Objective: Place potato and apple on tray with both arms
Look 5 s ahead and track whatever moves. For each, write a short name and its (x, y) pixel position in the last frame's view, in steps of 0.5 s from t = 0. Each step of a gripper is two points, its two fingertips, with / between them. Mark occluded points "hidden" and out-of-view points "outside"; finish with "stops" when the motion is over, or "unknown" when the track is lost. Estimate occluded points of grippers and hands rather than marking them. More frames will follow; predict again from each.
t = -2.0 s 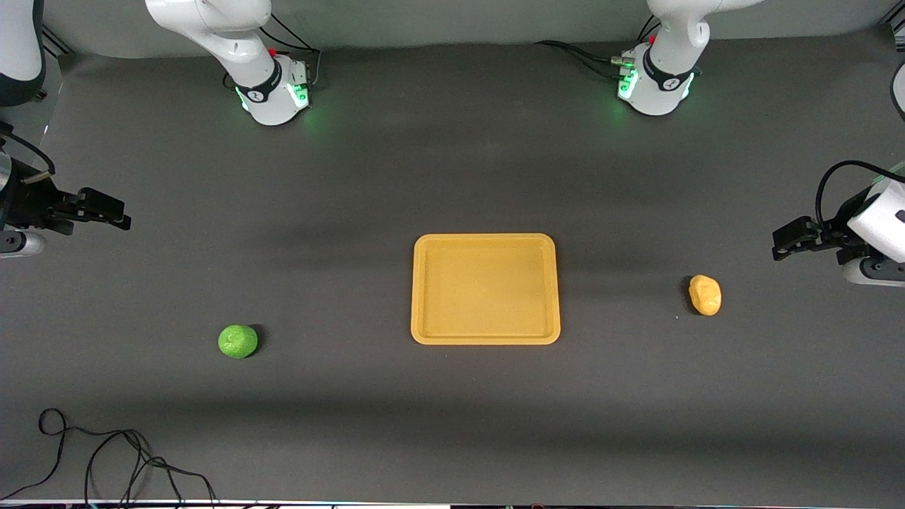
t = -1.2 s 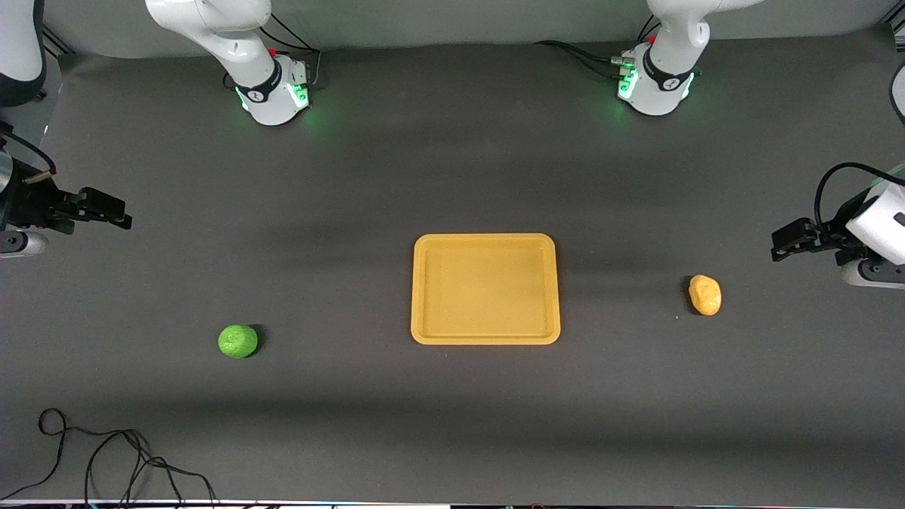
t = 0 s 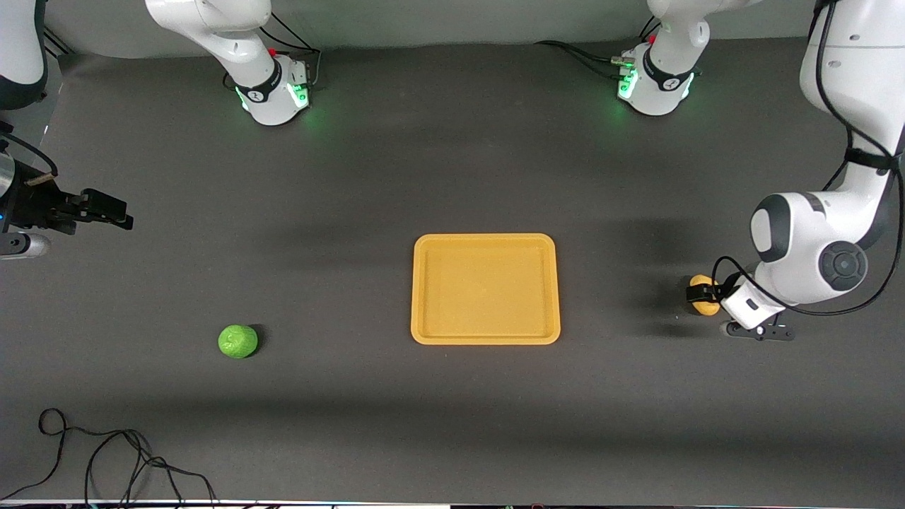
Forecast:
yellow potato: (704, 294) (705, 292) (634, 284) (554, 276) (545, 276) (537, 277) stops
green apple: (238, 341) (238, 341) (238, 341) (238, 341) (238, 341) (238, 341) (238, 341) (238, 341) (230, 340) (228, 326) (257, 290)
robot's left gripper: (691, 298)/(729, 301) (694, 298)/(716, 300) (643, 293)/(667, 292) (543, 283)/(566, 280) (525, 274)/(548, 272) (517, 280)/(552, 277) (546, 288)/(587, 283) (706, 265)/(757, 264) (767, 244)/(822, 246) (767, 235)/(822, 237) (769, 232)/(824, 234)
robot's right gripper: (77, 229)/(129, 225) (77, 229)/(129, 225) (78, 231)/(131, 227) (73, 238)/(126, 234) (85, 268)/(138, 263) (126, 302)/(175, 296) (183, 334)/(224, 330) (215, 344)/(252, 342) (222, 346)/(250, 344) (182, 331)/(214, 328) (207, 297)/(243, 295)

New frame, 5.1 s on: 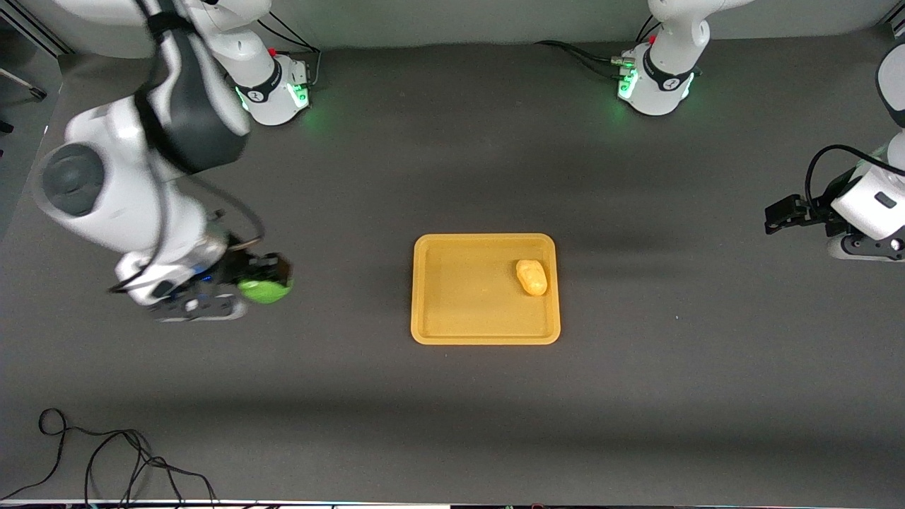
green apple: (264, 281) (398, 259) (479, 250) (477, 265) (476, 280) (475, 288) stops
robot's left gripper: (770, 229)/(825, 231) (782, 209)/(840, 211) (779, 207)/(838, 210) (772, 214)/(831, 218) (766, 215)/(826, 221) (770, 214)/(831, 220) (776, 214)/(837, 220) (782, 216)/(843, 221) (784, 214)/(847, 223) (778, 213)/(837, 223) (797, 219)/(860, 227)
robot's right gripper: (247, 284)/(284, 283) (410, 239)/(446, 244) (460, 266)/(491, 270) (460, 280)/(489, 284) (460, 287)/(492, 291) (456, 289)/(492, 294) (435, 276)/(478, 284) (315, 251)/(369, 254) (154, 228)/(213, 225) (58, 223)/(114, 221) (56, 223)/(111, 222)

